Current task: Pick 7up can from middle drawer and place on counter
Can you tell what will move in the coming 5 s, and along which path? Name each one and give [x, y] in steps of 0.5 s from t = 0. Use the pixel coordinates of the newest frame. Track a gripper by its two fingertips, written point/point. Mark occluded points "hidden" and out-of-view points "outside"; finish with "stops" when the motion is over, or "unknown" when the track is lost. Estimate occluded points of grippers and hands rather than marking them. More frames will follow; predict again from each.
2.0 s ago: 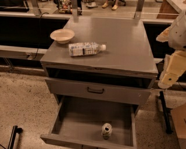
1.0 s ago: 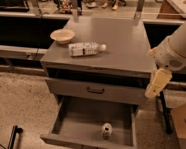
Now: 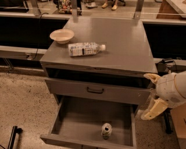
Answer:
robot gripper: [144, 75]/[143, 118] [133, 82]/[132, 121] [121, 93]/[118, 130] [116, 95]/[113, 131] [112, 99]/[110, 135] [109, 105]/[108, 139] [106, 111]/[105, 143] [107, 113]/[105, 141] [107, 115]/[105, 139] [107, 117]/[104, 137] [106, 120]/[103, 133]

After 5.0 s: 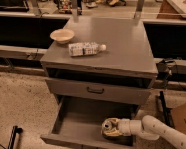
7up can: [107, 129] [109, 128] [118, 128] [130, 121] [144, 105] [150, 82] [149, 63] [149, 56] [147, 52] [144, 50] [143, 50]
robot gripper: [106, 120]/[103, 133] [109, 119]/[107, 132] [117, 119]/[117, 135] [128, 110]/[128, 128] [140, 93]/[142, 112] [149, 69]/[148, 87] [151, 49]/[148, 65] [149, 45]/[146, 56] [147, 43]/[143, 52] [145, 41]/[140, 50] [144, 41]/[139, 51]

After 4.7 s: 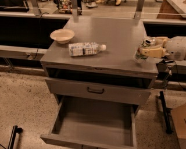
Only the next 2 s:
7up can: [144, 50] [143, 51] [142, 51] [142, 52] [141, 53]
robot gripper: [145, 41]/[140, 50] [144, 41]/[138, 51] [146, 40]/[138, 54] [149, 38]/[138, 58] [153, 36]/[138, 61]

